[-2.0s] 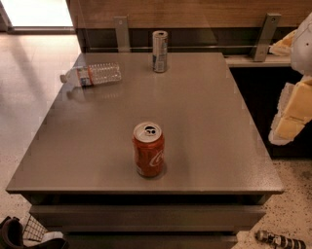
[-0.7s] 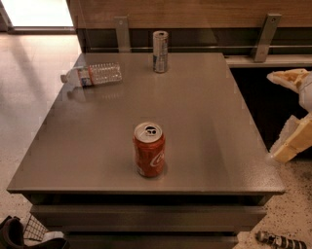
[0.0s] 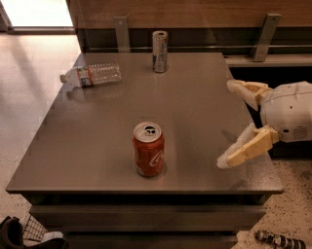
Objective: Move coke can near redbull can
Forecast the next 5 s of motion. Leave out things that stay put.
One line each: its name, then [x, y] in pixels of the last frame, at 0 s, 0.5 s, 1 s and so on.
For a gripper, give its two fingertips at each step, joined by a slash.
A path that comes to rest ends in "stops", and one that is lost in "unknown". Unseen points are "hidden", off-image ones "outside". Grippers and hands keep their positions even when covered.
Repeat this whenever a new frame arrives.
red coke can: [149, 149] [149, 149] [149, 149] [149, 149] [149, 149] [149, 149] [149, 149] [148, 149] [147, 150] [155, 130] [163, 110]
robot gripper: [229, 85]/[219, 163] [218, 87]/[206, 163] [207, 92]/[192, 167] [196, 99]/[178, 174] [184, 106]/[164, 182] [170, 114]/[152, 186] [155, 121]/[140, 181] [145, 133]/[137, 166] [143, 133]/[136, 164] [150, 114]/[144, 143] [156, 94]/[151, 122]

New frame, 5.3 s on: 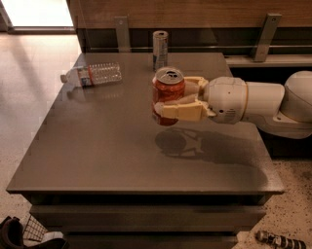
red coke can: [168, 96] [189, 60] [198, 39] [196, 35] [195, 34] [196, 37] [194, 42] [192, 47] [189, 53] [187, 58] [186, 61]
robot gripper: [161, 81]/[156, 108] [182, 49]/[177, 69] [193, 30]/[187, 45] [191, 28]/[185, 40] [191, 27]/[185, 38] [191, 31]/[185, 41] [190, 36]/[184, 45] [188, 41]/[182, 50] [185, 47]/[179, 55] [184, 52]/[178, 61] [182, 54]/[177, 64]

